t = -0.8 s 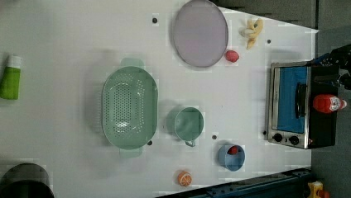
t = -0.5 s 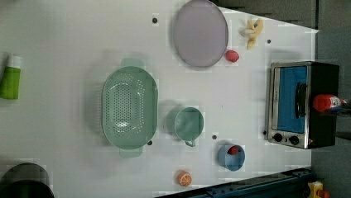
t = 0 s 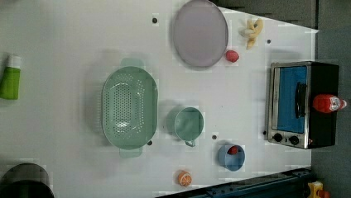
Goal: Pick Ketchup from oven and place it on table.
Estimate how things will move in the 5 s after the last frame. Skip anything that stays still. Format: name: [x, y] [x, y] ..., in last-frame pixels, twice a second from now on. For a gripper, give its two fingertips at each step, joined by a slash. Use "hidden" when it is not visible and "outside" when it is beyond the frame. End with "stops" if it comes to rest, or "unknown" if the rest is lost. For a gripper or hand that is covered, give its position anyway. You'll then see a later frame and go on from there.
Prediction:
red ketchup bottle: [328, 103] [328, 103] [328, 104] [328, 107] [329, 110] [333, 104] [342, 101] [320, 93] [299, 86] [277, 79] [259, 89]
black robot gripper: outside outside outside outside [329, 124]/[329, 96] [333, 115]/[333, 94] [343, 112]/[342, 90] [324, 106]/[315, 86] [304, 100]/[287, 82] [284, 94]/[260, 79] [262, 104]/[244, 89]

